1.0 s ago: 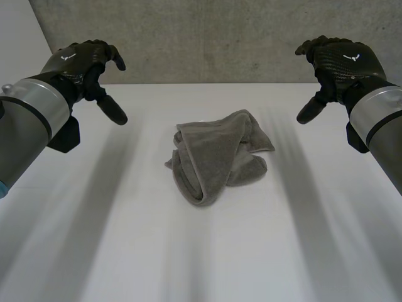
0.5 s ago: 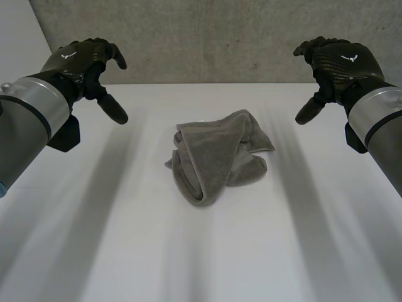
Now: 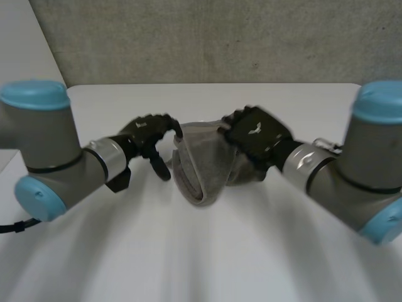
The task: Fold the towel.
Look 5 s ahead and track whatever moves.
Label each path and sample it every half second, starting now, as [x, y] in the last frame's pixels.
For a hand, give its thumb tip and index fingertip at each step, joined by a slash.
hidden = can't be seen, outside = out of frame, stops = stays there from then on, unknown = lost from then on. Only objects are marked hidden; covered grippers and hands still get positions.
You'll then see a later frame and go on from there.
gray towel: [217, 154] [217, 154] [217, 153] [218, 159] [218, 159] [218, 160] [217, 158] [213, 177] [216, 173] [229, 179] [233, 199]
left robot hand: [166, 178]/[180, 136] [165, 195]/[181, 157] [166, 195]/[182, 157] [166, 199]/[181, 162] [173, 203]/[185, 167] [177, 196]/[184, 174] [176, 181]/[183, 169] [160, 233]/[170, 222] [149, 223]/[157, 216] [141, 211]/[147, 209] [137, 215]/[150, 203]
right robot hand: [258, 176]/[220, 131] [228, 199]/[207, 168] [229, 194]/[208, 163] [234, 201]/[214, 164] [234, 205]/[213, 168] [241, 223]/[223, 182] [242, 215]/[225, 174] [217, 190]/[193, 155] [223, 181]/[203, 159] [263, 171]/[240, 132] [257, 194]/[230, 149]

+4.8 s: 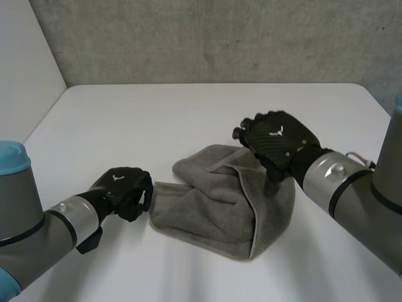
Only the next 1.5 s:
left robot hand: [141, 210]/[146, 209] [132, 223]/[154, 193] [134, 228]/[163, 188] [152, 219]/[171, 197]
right robot hand: [269, 193]/[236, 135] [238, 196]/[220, 171] [236, 187]/[225, 175] [258, 173]/[250, 165]

